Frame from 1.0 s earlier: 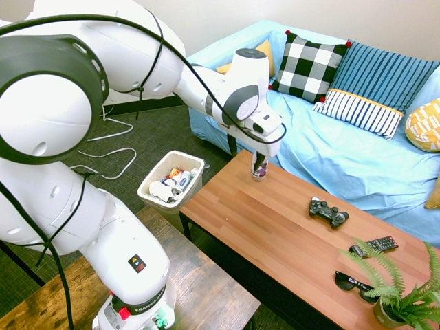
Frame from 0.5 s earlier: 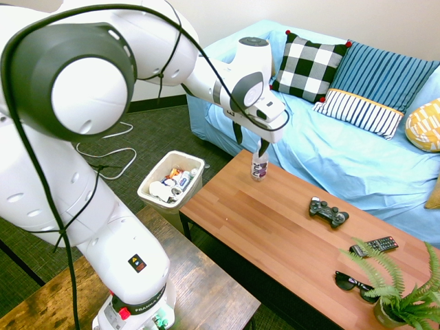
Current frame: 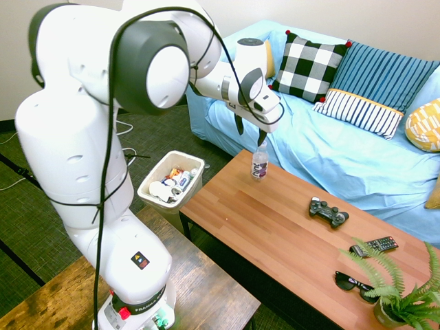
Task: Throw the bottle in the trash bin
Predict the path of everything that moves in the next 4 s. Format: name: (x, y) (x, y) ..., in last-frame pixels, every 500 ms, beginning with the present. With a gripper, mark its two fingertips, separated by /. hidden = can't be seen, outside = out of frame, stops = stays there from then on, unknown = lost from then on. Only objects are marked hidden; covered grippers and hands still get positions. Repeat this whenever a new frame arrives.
clear plastic bottle: (259, 164) (259, 164) (259, 164) (259, 164) (260, 164) (259, 150) (234, 147) (204, 148) (174, 148)
gripper: (261, 146)/(244, 135) (264, 148)/(249, 138) (269, 154)/(256, 144) (269, 155)/(257, 144) (268, 153)/(260, 146) (268, 146)/(263, 142) (219, 108)/(214, 105) (177, 129)/(171, 127) (175, 134)/(170, 133)

